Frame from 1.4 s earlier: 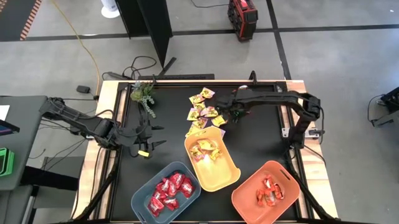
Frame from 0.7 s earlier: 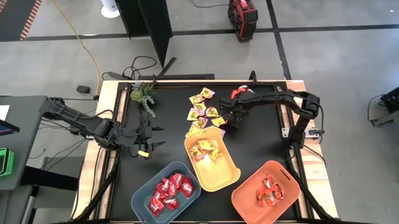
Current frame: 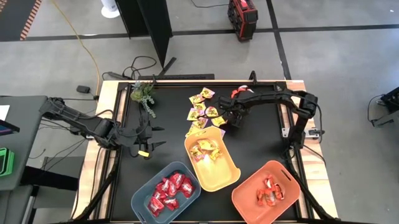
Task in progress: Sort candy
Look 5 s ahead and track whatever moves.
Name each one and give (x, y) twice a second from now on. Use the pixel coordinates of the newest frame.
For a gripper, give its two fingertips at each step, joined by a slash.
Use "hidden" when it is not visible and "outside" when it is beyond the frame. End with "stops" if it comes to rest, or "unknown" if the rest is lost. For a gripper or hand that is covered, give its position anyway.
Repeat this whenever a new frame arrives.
robot's right gripper: (242, 114)/(244, 107) (243, 111)/(243, 110) (242, 116)/(243, 114) (239, 119)/(244, 109) (241, 119)/(246, 110) (242, 118)/(246, 109) (244, 115)/(249, 106) (243, 115)/(244, 114) (238, 119)/(238, 118) (235, 120)/(237, 109) (238, 118)/(238, 116)

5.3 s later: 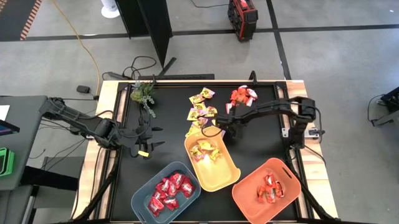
orange wrapped candy: hidden (228, 128) (234, 147) (254, 177) (260, 183) (255, 182) (251, 182) stops
robot's left gripper: (164, 130)/(165, 142) (164, 130)/(165, 142) (164, 130)/(166, 142) (168, 120)/(172, 130) (175, 108)/(179, 117) (185, 95)/(188, 104) (192, 91)/(195, 99) (193, 86)/(196, 94) (189, 76)/(192, 83) (175, 84)/(179, 92) (165, 96)/(168, 105)
robot's right gripper: (239, 119)/(239, 118) (231, 123)/(231, 123) (235, 148)/(235, 148) (257, 184)/(257, 184) (258, 185)/(261, 181) (244, 172)/(248, 161) (241, 166)/(244, 153) (239, 161)/(242, 148) (233, 115)/(242, 108) (228, 114)/(237, 109) (222, 114)/(231, 109)

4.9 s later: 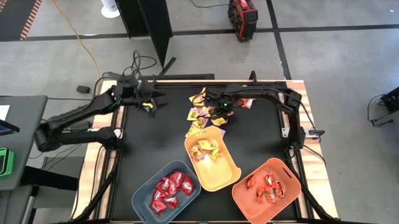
orange and white wrapped candy: (229, 109) (230, 109) (230, 109) (230, 110) (230, 110) (230, 110) hidden hidden (259, 179) hidden (264, 181)
robot's right gripper: (222, 115)/(231, 110) (223, 109)/(233, 105) (222, 109)/(232, 105) (226, 111)/(236, 107) (228, 110)/(232, 109) (231, 110)/(231, 110) (227, 108)/(227, 108) (252, 159)/(252, 159) (269, 184)/(271, 184) (256, 183)/(266, 177) (230, 145)/(239, 136)

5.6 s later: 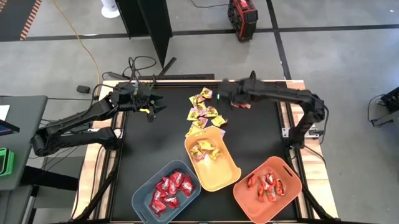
robot's left gripper: (164, 97)/(167, 106) (163, 99)/(166, 108) (163, 98)/(166, 107) (163, 98)/(167, 106) (164, 97)/(167, 106) (164, 97)/(167, 106) (164, 97)/(167, 106) (178, 93)/(181, 102) (192, 89)/(191, 98) (193, 95)/(193, 104) (195, 93)/(195, 102)
robot's right gripper: (224, 100)/(233, 92) (239, 93)/(248, 88) (242, 90)/(252, 88) (238, 90)/(247, 87) (238, 91)/(245, 89) (240, 94)/(244, 93) (235, 90)/(242, 88) (218, 71)/(223, 64) (217, 84)/(221, 74) (219, 97)/(221, 86) (219, 97)/(221, 86)

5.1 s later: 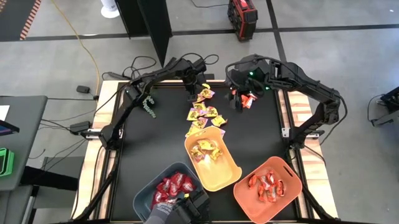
yellow candy packet: (197, 99) (197, 99) (197, 99) (197, 99) (197, 99) (197, 98) (197, 98) (198, 104) (198, 118) (198, 133) (203, 145)
robot's left gripper: (195, 93)/(195, 102) (195, 93)/(195, 101) (195, 93)/(195, 99) (196, 84)/(196, 91) (192, 76)/(195, 82) (192, 90)/(198, 98) (191, 94)/(196, 102) (192, 94)/(194, 98) (188, 92)/(188, 92) (191, 127)/(191, 128) (199, 145)/(197, 149)

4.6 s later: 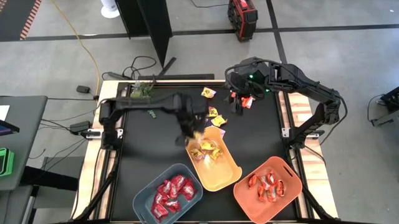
yellow candy packet: (198, 136) (204, 147) (209, 155) stops
yellow candy packet: (219, 121) (219, 121) (219, 121) (219, 121) (219, 121) (217, 121) (215, 116) (213, 127) (212, 142) (210, 152) (211, 150)
robot's left gripper: (193, 138)/(193, 138) (199, 143)/(196, 150) (185, 127)/(183, 140) (173, 110)/(175, 120) (168, 108)/(170, 119) (168, 108)/(170, 119) (168, 108)/(170, 119) (169, 109)/(171, 119) (169, 105)/(173, 114) (172, 112)/(174, 122) (176, 130)/(175, 141)
robot's right gripper: (219, 100)/(221, 89) (220, 101)/(222, 90) (225, 103)/(226, 92) (231, 110)/(233, 100) (225, 125)/(226, 116) (221, 127)/(223, 118) (223, 117)/(223, 117) (225, 118)/(225, 118) (219, 150)/(219, 149) (218, 154)/(218, 141) (227, 120)/(230, 109)

